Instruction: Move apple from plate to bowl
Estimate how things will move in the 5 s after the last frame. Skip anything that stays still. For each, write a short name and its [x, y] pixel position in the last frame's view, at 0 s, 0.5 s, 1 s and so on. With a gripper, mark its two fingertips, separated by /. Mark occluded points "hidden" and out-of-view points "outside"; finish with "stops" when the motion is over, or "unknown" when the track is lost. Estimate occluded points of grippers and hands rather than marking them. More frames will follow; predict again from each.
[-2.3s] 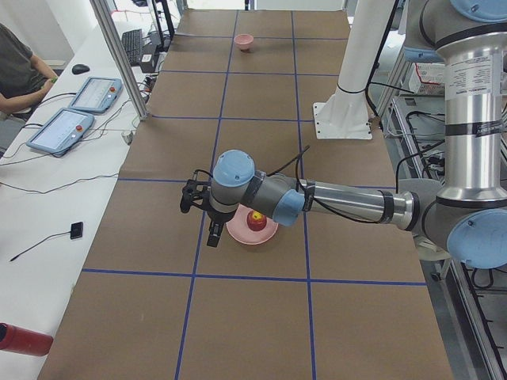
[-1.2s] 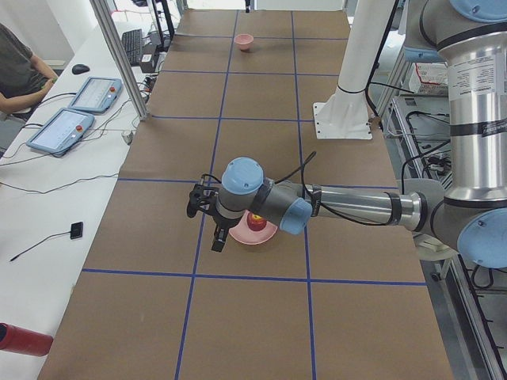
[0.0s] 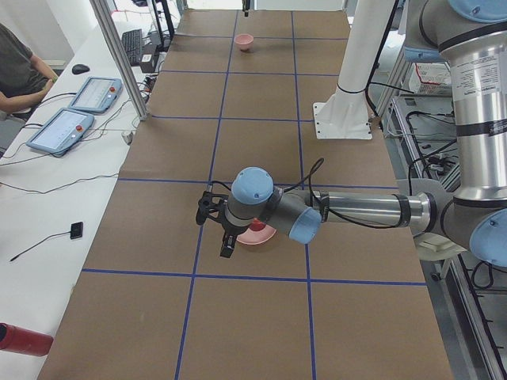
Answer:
small pink bowl: [244, 42] [244, 42] [244, 42] [244, 42] [244, 42] [244, 42] [244, 43] [232, 56] [223, 78] [216, 105] [217, 107]
left gripper: [225, 256]/[228, 245] [226, 256]/[229, 246] [227, 257]/[231, 247] [229, 255]/[231, 245] [232, 257]/[235, 247] [234, 258]/[237, 247] [233, 257]/[236, 246] [233, 256]/[236, 246] [234, 253]/[236, 243] [234, 248]/[236, 238] [238, 243]/[241, 233]
right gripper: [246, 17]/[247, 14] [244, 21]/[245, 18] [242, 24]/[243, 22] [238, 33]/[240, 30] [242, 36]/[243, 33] [244, 38]/[245, 35] [242, 40]/[243, 37] [232, 53]/[233, 50] [225, 74]/[226, 72] [220, 100]/[222, 98] [223, 87]/[226, 84]

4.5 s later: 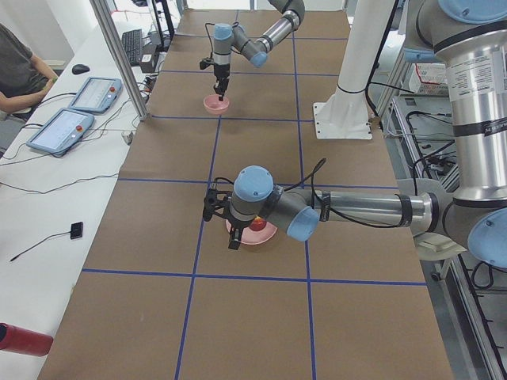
red-yellow apple: [257, 221] [257, 221] [257, 221] [257, 221] [257, 221] [257, 221] [257, 221] [257, 221] [257, 221] [253, 206] [241, 166]
left gripper: [234, 249]/[236, 238] [238, 243]/[240, 233] [242, 238]/[244, 228] [247, 233]/[248, 223] [248, 231]/[250, 222] [249, 230]/[251, 220] [251, 229]/[252, 219] [252, 229]/[253, 219] [253, 229]/[254, 219] [250, 214]/[251, 204] [240, 173]/[240, 163]
right gripper: [220, 101]/[222, 99] [222, 88]/[226, 85] [225, 75]/[230, 71] [227, 63]/[233, 58] [232, 59]/[238, 54] [237, 55]/[242, 50] [241, 50]/[245, 45] [243, 43]/[246, 39] [245, 36]/[247, 32] [246, 31]/[247, 28] [246, 31]/[248, 27]

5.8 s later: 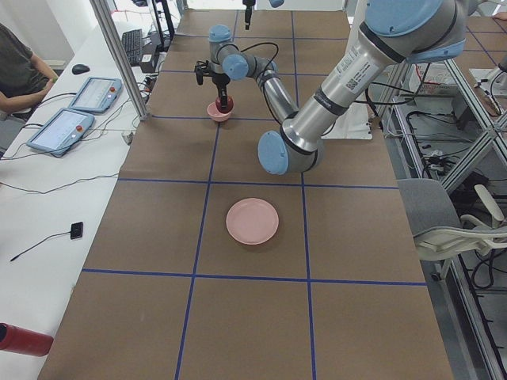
red-yellow apple: [224, 104] [215, 95] [218, 102] [219, 107] stops
left gripper: [224, 109]/[224, 102] [215, 99]/[216, 93] [218, 106]/[219, 100] [219, 110]/[220, 104] [219, 110]/[220, 104] [218, 127]/[218, 120] [213, 168]/[214, 160] [209, 210]/[211, 201] [209, 233]/[211, 224] [214, 238]/[215, 229] [217, 243]/[219, 233]

